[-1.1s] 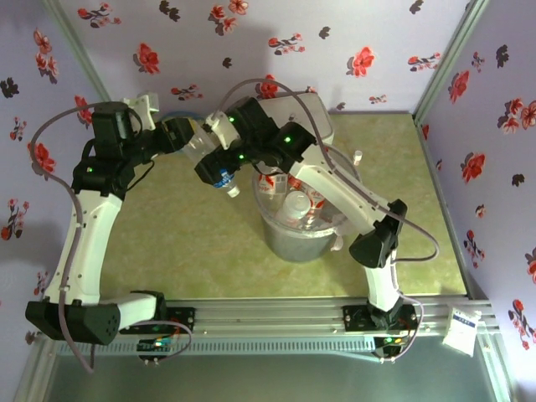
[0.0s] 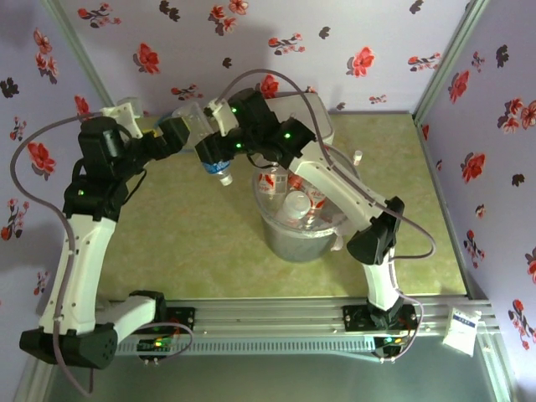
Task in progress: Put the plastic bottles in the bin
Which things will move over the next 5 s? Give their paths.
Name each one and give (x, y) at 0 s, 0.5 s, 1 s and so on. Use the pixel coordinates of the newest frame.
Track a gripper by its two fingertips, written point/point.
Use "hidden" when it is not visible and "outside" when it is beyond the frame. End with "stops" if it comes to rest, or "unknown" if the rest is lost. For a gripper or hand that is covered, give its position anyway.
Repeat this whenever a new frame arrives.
clear bottle with blue label: (204, 140) (253, 150) (302, 160) (340, 168) (338, 170) (337, 171) (326, 190) (323, 194) (326, 197) stops
white-capped bottle with red label: (312, 195) (312, 195) (312, 194) (311, 193) (310, 192) (309, 192) (299, 193) (296, 192) (299, 194) stops
large ribbed clear bottle: (277, 171) (278, 170) (278, 169) (279, 168) (282, 167) (282, 167) (279, 163) (277, 161) (283, 161) stops
frosted white plastic bottle: (292, 211) (292, 210) (292, 210) (291, 209) (287, 207) (286, 207) (276, 199) (271, 194) (274, 195) stops
robot's left gripper: (155, 131)/(183, 122) (164, 133)/(191, 126) (225, 144)/(250, 145) (248, 133)/(273, 136) (250, 133)/(276, 137) (245, 138)/(271, 143) (240, 138)/(266, 141) (237, 137)/(263, 139) (242, 139)/(269, 143) (241, 140)/(268, 143) (213, 128)/(241, 129)
robot's right gripper: (199, 150)/(212, 142) (304, 95)/(321, 95) (341, 150)/(356, 154) (326, 166)/(349, 172) (340, 155)/(370, 160) (337, 146)/(355, 149) (326, 162)/(338, 166) (320, 169)/(337, 175) (348, 159)/(371, 166) (344, 163)/(367, 171) (367, 156)/(395, 171)

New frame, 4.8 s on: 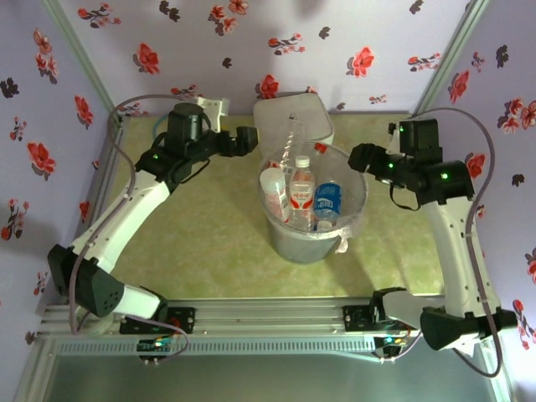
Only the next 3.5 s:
clear bottle with blue label: (327, 199) (327, 199) (326, 198) (313, 189) (296, 178) (280, 171) (274, 168) (274, 168)
gray bin with plastic liner: (311, 203) (311, 203) (310, 203) (297, 198) (279, 191) (263, 185) (257, 183) (257, 183)
white-capped bottle with red label: (301, 194) (301, 194) (301, 194) (288, 190) (271, 184) (258, 178) (252, 176) (252, 176)
large ribbed clear bottle: (283, 161) (283, 161) (282, 161) (264, 161) (242, 160) (225, 158) (218, 157) (218, 157)
frosted white plastic bottle: (276, 196) (276, 196) (275, 196) (264, 194) (249, 191) (238, 188) (233, 187) (233, 187)
red-capped clear bottle: (304, 174) (304, 174) (303, 174) (286, 170) (266, 164) (249, 160) (242, 158) (242, 158)
robot's left gripper: (228, 129)/(256, 132) (166, 151)/(196, 145) (148, 178)/(177, 167) (142, 185)/(170, 172) (125, 194)/(152, 178) (124, 200)/(151, 185) (130, 201)/(157, 190) (135, 190)/(163, 182)
robot's right gripper: (355, 158)/(378, 168) (373, 161)/(400, 179) (357, 180)/(376, 197) (326, 173)/(343, 188) (288, 149)/(305, 162) (338, 132)/(363, 147) (373, 194)/(403, 201) (369, 185)/(398, 193)

